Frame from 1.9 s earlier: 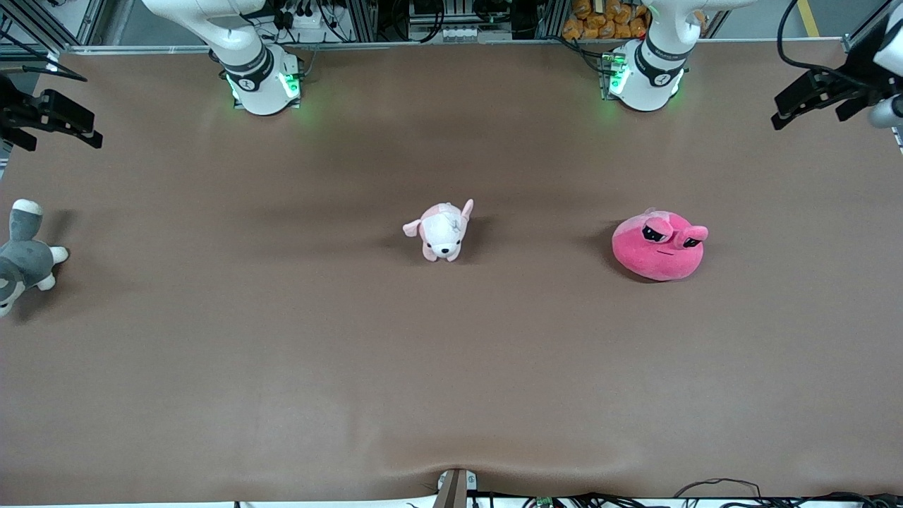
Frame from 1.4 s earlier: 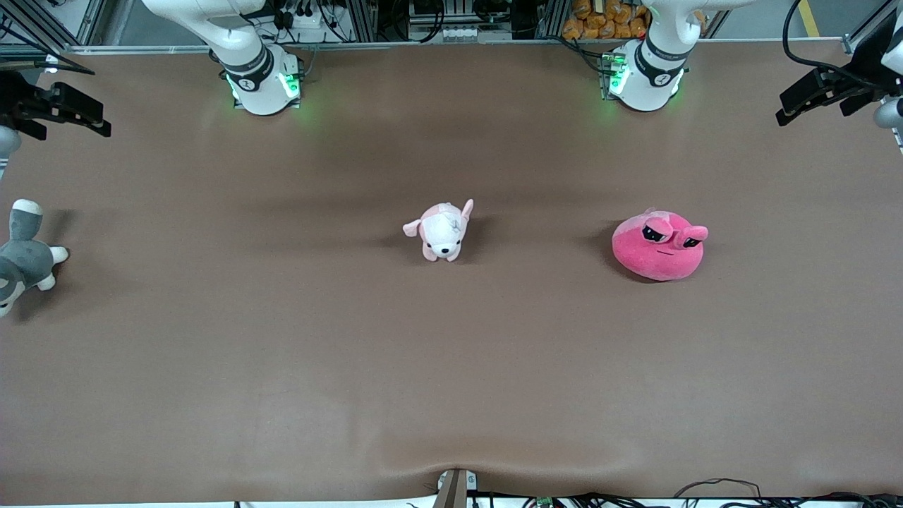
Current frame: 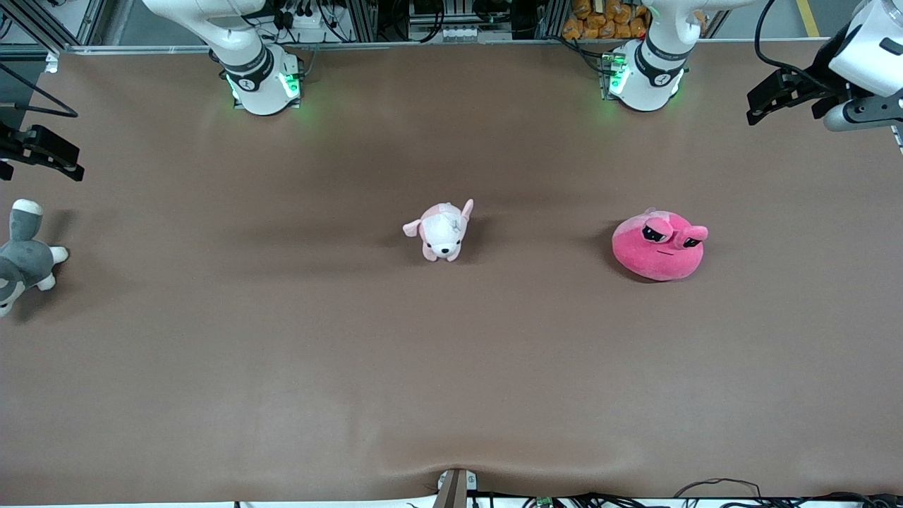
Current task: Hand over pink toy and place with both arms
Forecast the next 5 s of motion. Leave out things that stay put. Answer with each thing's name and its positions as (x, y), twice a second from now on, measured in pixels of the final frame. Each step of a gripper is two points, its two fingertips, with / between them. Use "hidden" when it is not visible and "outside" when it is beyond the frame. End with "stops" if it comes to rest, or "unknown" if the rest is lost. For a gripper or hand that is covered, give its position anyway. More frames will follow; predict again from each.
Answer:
robot's left gripper: (754, 123)/(815, 115) (753, 123)/(814, 115) (756, 125)/(817, 116) (755, 125)/(815, 116) (752, 130)/(812, 121) (747, 140)/(802, 125) (751, 160)/(798, 133) (760, 195)/(791, 162) (746, 212)/(760, 171) (725, 231)/(724, 189) (703, 241)/(699, 201)

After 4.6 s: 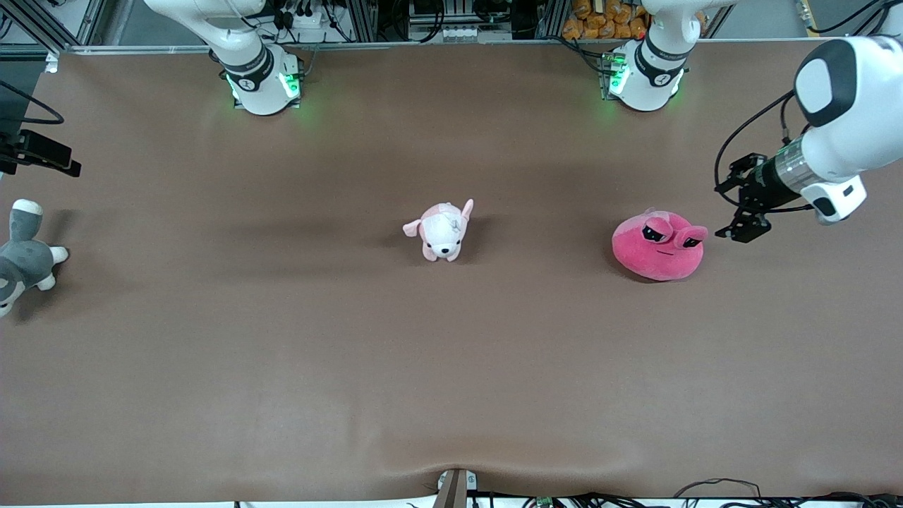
bright pink round plush toy: (659, 246) (659, 246) (653, 247) (646, 249) (587, 237) (496, 226) (448, 219) (423, 213) (428, 211) (365, 224) (204, 229)
robot's left gripper: (720, 232)/(719, 190) (702, 243)/(698, 204) (690, 242)/(689, 231) (678, 239)/(677, 233) (627, 217)/(626, 210) (520, 200)/(519, 193) (466, 195)/(464, 188) (439, 186)/(437, 179) (437, 186)/(435, 179) (452, 208)/(441, 171) (544, 237)/(539, 186)
robot's right gripper: (17, 169)/(76, 170) (8, 176)/(70, 177) (19, 182)/(78, 181) (25, 180)/(81, 185) (139, 157)/(177, 182) (272, 124)/(293, 169) (374, 134)/(374, 187) (397, 146)/(388, 200) (397, 174)/(394, 190) (352, 196)/(350, 203) (164, 207)/(162, 214)

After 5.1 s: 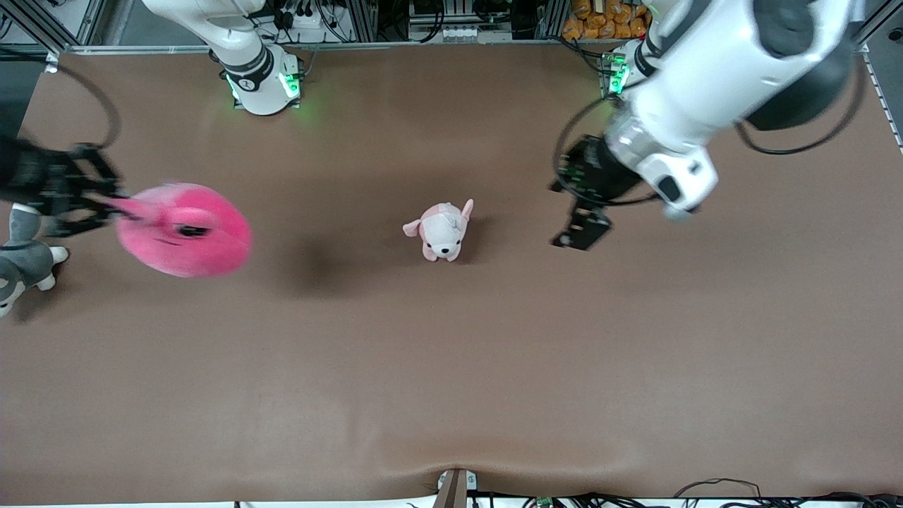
bright pink round plush toy: (182, 230) (153, 255) (192, 277) (189, 286) stops
robot's left gripper: (560, 241)/(558, 190) (678, 244)/(704, 203) (721, 230)/(774, 211) (763, 180)/(826, 172) (742, 138)/(801, 133) (746, 135)/(806, 129) stops
robot's right gripper: (138, 207)/(136, 215) (104, 246)/(104, 252) (150, 266)/(152, 273) (111, 245)/(122, 279) (69, 201)/(103, 231) (13, 164)/(81, 165) (32, 150)/(96, 150) stops

